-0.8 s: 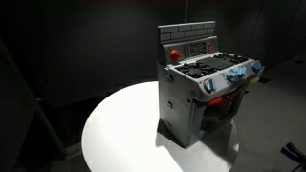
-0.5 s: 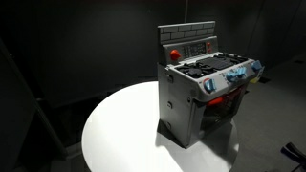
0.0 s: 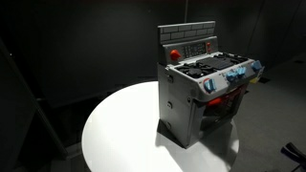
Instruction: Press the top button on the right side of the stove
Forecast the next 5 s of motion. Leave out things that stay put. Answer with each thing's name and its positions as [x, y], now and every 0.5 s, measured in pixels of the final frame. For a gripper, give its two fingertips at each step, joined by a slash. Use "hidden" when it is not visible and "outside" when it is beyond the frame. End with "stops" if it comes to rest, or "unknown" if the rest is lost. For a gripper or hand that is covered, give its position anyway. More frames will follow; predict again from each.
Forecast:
black robot gripper: outside outside [274, 30]/[294, 31] [257, 32]/[279, 31] [242, 36]/[263, 35] [237, 37]/[257, 36] [232, 36]/[252, 35] [228, 39]/[246, 39] [222, 44]/[240, 44] [217, 45]/[235, 46] [213, 46]/[230, 47]

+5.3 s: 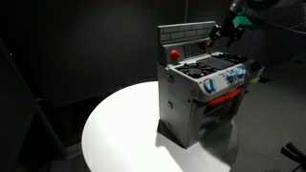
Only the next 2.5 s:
black robot gripper: [210, 46]/[227, 47] [208, 47]/[226, 47] [209, 46]/[226, 47] [213, 46]/[231, 47] [224, 46]/[242, 46] [243, 46]/[260, 44]

